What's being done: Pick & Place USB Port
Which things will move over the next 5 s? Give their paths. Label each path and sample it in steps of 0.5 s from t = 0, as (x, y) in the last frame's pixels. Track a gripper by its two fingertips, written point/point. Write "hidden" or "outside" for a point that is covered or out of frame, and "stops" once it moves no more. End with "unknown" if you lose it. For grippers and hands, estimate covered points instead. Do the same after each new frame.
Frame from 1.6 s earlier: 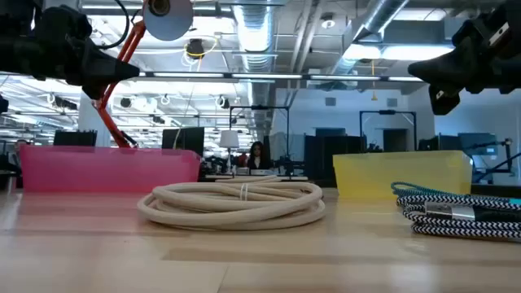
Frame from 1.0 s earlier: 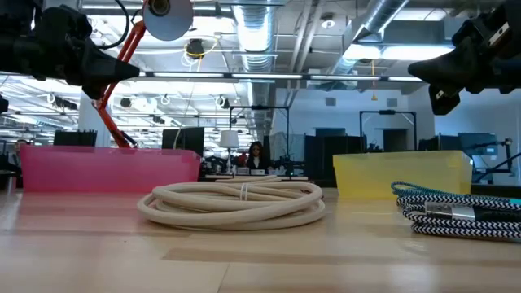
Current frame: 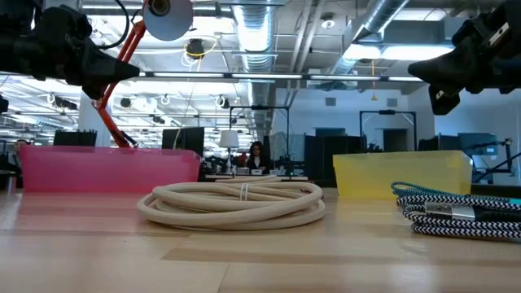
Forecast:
robot's left gripper: (139, 73)/(139, 73) (139, 70)/(139, 70) (139, 70)/(139, 69) (139, 70)/(139, 69) (139, 70)/(139, 69) (139, 69)/(139, 69) (140, 67)/(139, 67) (140, 47)/(140, 46) (158, 35)/(158, 35) (188, 68)/(188, 68) (209, 81)/(209, 81)
robot's right gripper: (408, 73)/(408, 73) (408, 73)/(408, 73) (408, 73)/(408, 73) (408, 73)/(408, 73) (408, 73)/(408, 73) (408, 73)/(408, 73) (408, 72)/(408, 72) (414, 49)/(414, 49) (420, 27)/(420, 27) (403, 63)/(403, 63) (400, 70)/(400, 70)

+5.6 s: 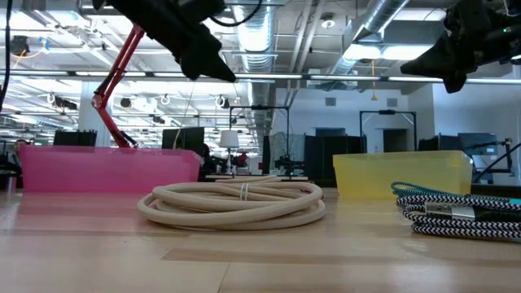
pale pink coiled cable: (247, 186) (247, 186) (247, 186) (247, 186) (247, 186) (247, 186) (247, 186) (248, 186) (244, 149) (195, 132) hidden
robot's left gripper: (235, 80)/(235, 80) (242, 120)/(242, 120) (248, 133)/(250, 134) (253, 155)/(256, 158) (255, 144)/(258, 145) (252, 173)/(254, 176) (260, 180)/(263, 184) (265, 187)/(265, 187) (273, 136)/(273, 137) (194, 133)/(194, 134) (145, 142)/(145, 142)
robot's right gripper: (400, 72)/(400, 72) (400, 72)/(400, 72) (401, 73)/(401, 73) (401, 77)/(401, 77) (400, 79)/(400, 79) (401, 79)/(401, 79) (403, 86)/(403, 86) stops

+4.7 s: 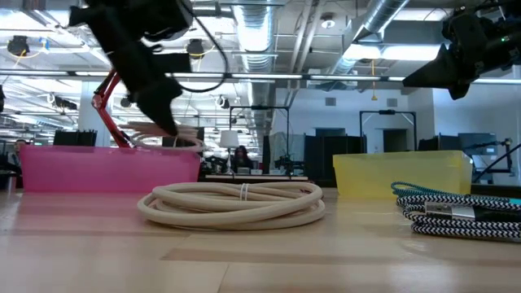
robot's left gripper: (174, 133)/(174, 133) (130, 156)/(131, 156) (132, 158)/(135, 159) (162, 139)/(164, 139) (195, 94)/(195, 92) (194, 92)/(194, 91) (193, 92)/(193, 91) (193, 93)/(193, 92) stops
robot's right gripper: (403, 85)/(403, 85) (402, 85)/(402, 85) (402, 85)/(402, 85) (400, 77)/(400, 77) (403, 56)/(403, 56) (402, 82)/(402, 82) (415, 77)/(415, 77) (447, 113)/(451, 117) (454, 164)/(468, 169) (467, 213)/(482, 213) (472, 207)/(473, 208)

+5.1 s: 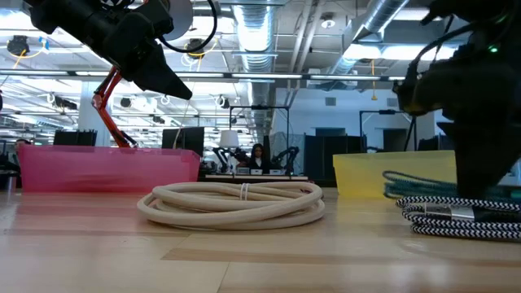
teal braided cable: (461, 191) (418, 123) (408, 108) (407, 121) (409, 140) (410, 146) hidden hidden hidden hidden hidden
robot's right gripper: (466, 202)/(467, 202) (397, 127)/(397, 127) (397, 110)/(398, 110) (396, 125)/(397, 125) (406, 150)/(407, 149) (407, 156)/(408, 156) (406, 158)/(410, 156) (382, 136)/(385, 136) (326, 68)/(326, 73) (313, 48)/(311, 51) (305, 61)/(304, 62)

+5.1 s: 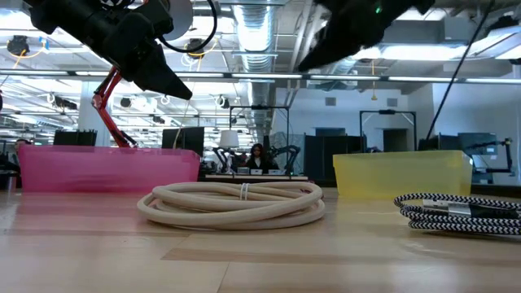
red coiled cable: hidden hidden hidden hidden (300, 191) (301, 162) (304, 126) (306, 90) (366, 125) (391, 146) hidden
robot's right gripper: (299, 72)/(297, 73) (293, 125)/(285, 116) (324, 180)/(307, 169) (319, 192)/(300, 182) (318, 198)/(306, 192) (299, 187)/(298, 187) (272, 140)/(272, 140) (308, 92)/(308, 92) (368, 126)/(368, 126) (397, 150)/(397, 150) (401, 157)/(401, 157)

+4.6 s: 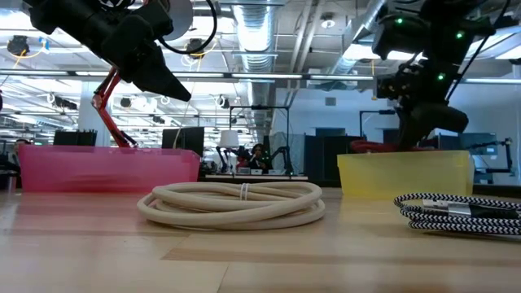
robot's left gripper: (190, 98)/(190, 97) (190, 98)/(190, 97) (190, 98)/(190, 97) (190, 98)/(190, 97) (190, 98)/(190, 97) (203, 78)/(203, 77) (203, 77)/(203, 76) (205, 72)/(205, 71) (209, 51)/(209, 51) (205, 102)/(206, 96) (184, 178)/(191, 162)
robot's right gripper: (398, 152)/(398, 152) (401, 157)/(401, 157) (403, 158)/(399, 155) (365, 110)/(362, 108) (339, 68)/(339, 70) (332, 65)/(334, 66) (361, 100)/(362, 99) (369, 77)/(369, 77) (377, 77)/(377, 77) stops

